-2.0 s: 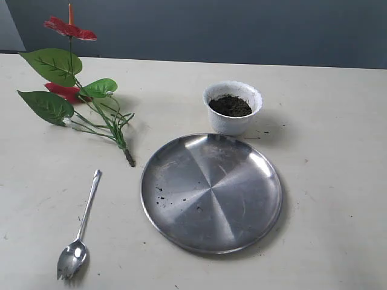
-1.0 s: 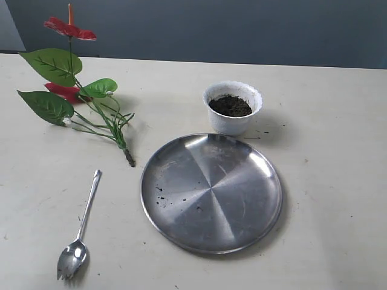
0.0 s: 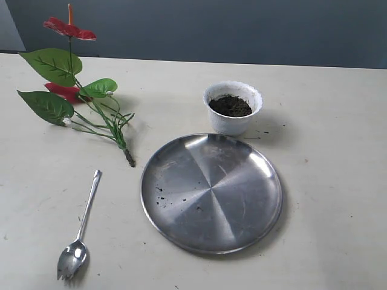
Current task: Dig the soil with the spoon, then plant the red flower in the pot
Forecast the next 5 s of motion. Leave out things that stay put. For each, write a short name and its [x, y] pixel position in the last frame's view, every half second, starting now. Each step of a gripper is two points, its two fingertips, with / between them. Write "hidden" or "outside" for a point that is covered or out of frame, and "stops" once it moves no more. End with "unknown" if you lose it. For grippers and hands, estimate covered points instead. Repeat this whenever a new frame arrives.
robot's right gripper: outside outside [130, 88]/[131, 88] [90, 176]/[91, 176] [64, 201]/[90, 189] [82, 209]/[99, 201] [76, 204]/[93, 196] [87, 206]/[87, 206] [73, 211]/[93, 204] [82, 210]/[92, 206] [85, 211]/[86, 211]

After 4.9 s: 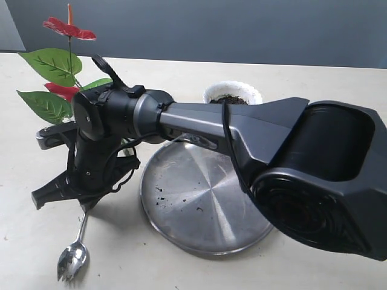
robot's right gripper: [85, 210]/[87, 210] [86, 211]/[86, 211] [78, 192]/[79, 192] [71, 186]/[95, 174] [82, 191]/[105, 180] [90, 192]/[91, 192] [71, 197]/[89, 188] [61, 217]/[82, 207] [60, 222]/[81, 211] [62, 224]/[79, 217] [75, 236]/[91, 228]

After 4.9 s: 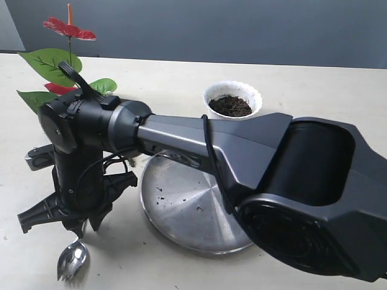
metal spoon: [80, 230] [80, 230] [77, 231] [75, 209] [94, 119] [189, 39] [214, 56] [224, 75] [222, 85] [224, 85] [237, 62]
robot's right gripper: [77, 238]/[93, 230] [73, 232]/[89, 225] [73, 238]/[84, 233] [76, 220]/[78, 219] [76, 127]/[78, 126] [194, 31]/[196, 30] [233, 43]/[235, 42] [224, 77]/[225, 77] [228, 68]/[230, 67] [227, 79]/[228, 78] [237, 65]/[238, 64]

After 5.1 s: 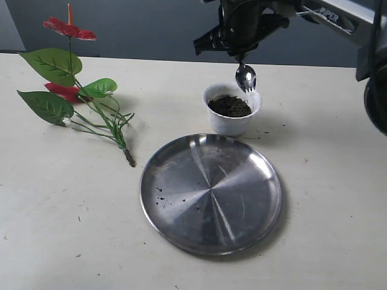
metal spoon: [239, 56] [194, 64] [227, 167] [209, 185] [207, 197] stops
red flower with green leaves: [74, 88] [74, 88] [74, 88] [74, 88] [74, 88] [74, 88] [74, 88] [72, 94] [70, 89] [92, 10] [152, 4]
robot's right gripper: [240, 57]/[241, 57] [195, 72]/[196, 71] [225, 169]/[226, 168] [207, 188]/[210, 187] [171, 159]/[189, 155] [100, 117]/[116, 109] [88, 111]/[104, 104] [97, 126]/[105, 122] [102, 117]/[103, 117] [116, 26]/[117, 26] [186, 5]/[187, 5]

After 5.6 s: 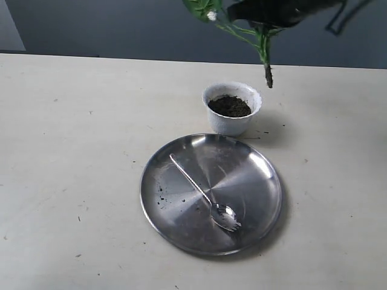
red flower with green leaves: [227, 3] [239, 3] [215, 15] [200, 35] [199, 38] [203, 37] [204, 38] [202, 41] [199, 45] [198, 47] [200, 50]
robot's right gripper: [259, 19]/[260, 19] [251, 30]/[252, 30] [224, 48]/[225, 47] [218, 76]/[219, 76] [220, 80]/[221, 79] [227, 80]/[228, 80] [223, 79]/[224, 79] [224, 88]/[225, 87] [223, 89]/[224, 88] [222, 90]/[223, 89] [217, 107]/[231, 97]

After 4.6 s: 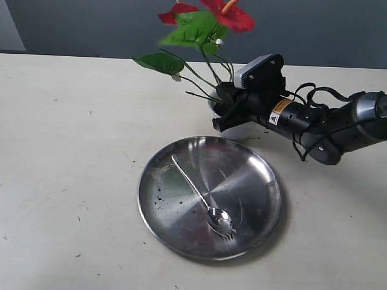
robot's right gripper: [220, 92]/[224, 89] [219, 106]/[233, 96] [243, 103]/[259, 93] [309, 81]/[309, 81] [386, 126]/[386, 126] outside outside outside outside stops

